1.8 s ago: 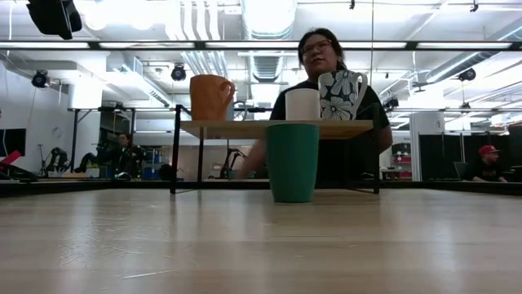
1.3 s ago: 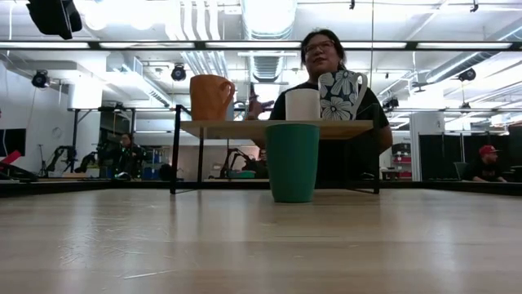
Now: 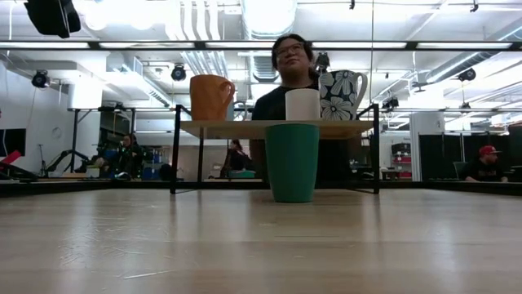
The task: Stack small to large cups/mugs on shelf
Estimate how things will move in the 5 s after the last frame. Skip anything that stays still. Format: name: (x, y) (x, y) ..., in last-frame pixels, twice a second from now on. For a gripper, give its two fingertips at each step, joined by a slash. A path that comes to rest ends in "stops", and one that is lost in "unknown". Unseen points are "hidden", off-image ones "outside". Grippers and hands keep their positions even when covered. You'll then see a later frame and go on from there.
robot's left gripper: (65, 36)/(62, 31) (64, 36)/(61, 30) (66, 37)/(63, 32) (65, 37)/(62, 31) (65, 35)/(62, 30) (61, 37)/(58, 31) (58, 34)/(55, 29) (56, 33)/(53, 27) stops

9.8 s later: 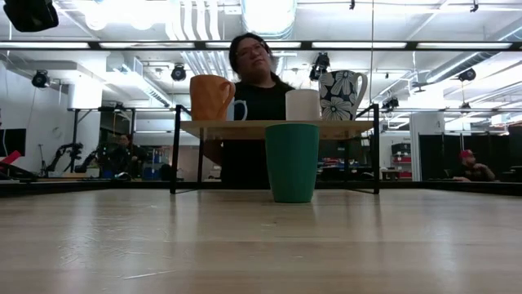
robot's left gripper: (51, 24)/(48, 18) (51, 24)/(48, 17) (50, 24)/(48, 17) (50, 24)/(48, 17) (52, 23)/(50, 16) (62, 15)/(60, 8) (70, 10)/(67, 3) (79, 1)/outside outside outside outside
robot's right gripper: outside outside outside outside outside (413, 14)/(434, 43) (422, 79)/(447, 93) (417, 127)/(438, 150) (415, 134)/(433, 152) (407, 118)/(427, 139) (404, 117)/(425, 134)

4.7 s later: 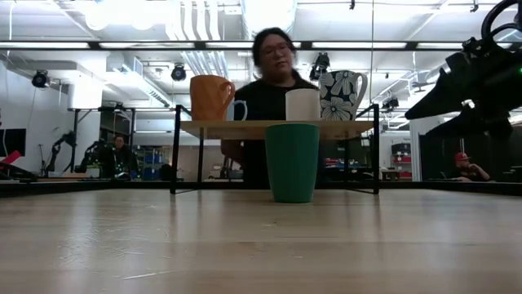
robot's right gripper: (406, 118)/(426, 135) (407, 133)/(427, 147) (404, 162)/(412, 168) (380, 198)/(386, 201) (352, 206)/(359, 207) (343, 207)/(350, 210) (331, 205)/(338, 207) (312, 198)/(321, 203) (300, 194)/(311, 199) (288, 187)/(300, 194) (269, 194)/(282, 200)

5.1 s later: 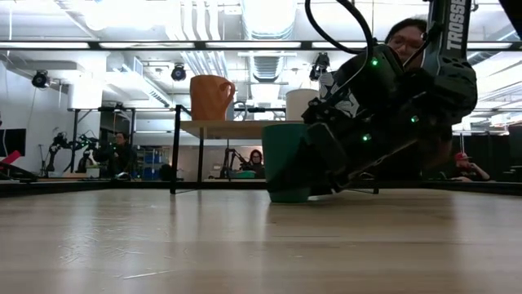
green plastic cup: (288, 163) (285, 163) (285, 162) (284, 162) (283, 162) (277, 159) (265, 134) (262, 102) (259, 76) (263, 73) (272, 77)
robot's right gripper: (267, 192)/(281, 199) (265, 189)/(280, 197) (264, 187)/(278, 194) (265, 188)/(276, 193) (266, 189)/(276, 194) (262, 190)/(270, 191) (250, 172)/(260, 176) (244, 121)/(254, 129) (243, 101)/(255, 109) (244, 92)/(261, 98) (254, 97)/(274, 102)

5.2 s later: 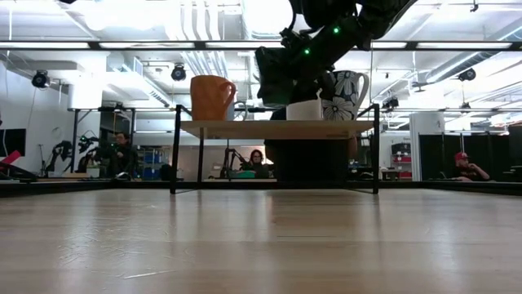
green plastic cup: (275, 78) (276, 79) (274, 82) (272, 85) (272, 86) (271, 85) (269, 87) (265, 91) (261, 96) stops
robot's right gripper: (258, 97)/(278, 103) (260, 99)/(280, 104) (255, 107)/(275, 113) (256, 108)/(276, 113) (254, 103)/(273, 108) (254, 103)/(273, 109) (253, 103)/(272, 109) (243, 114)/(263, 120) stops

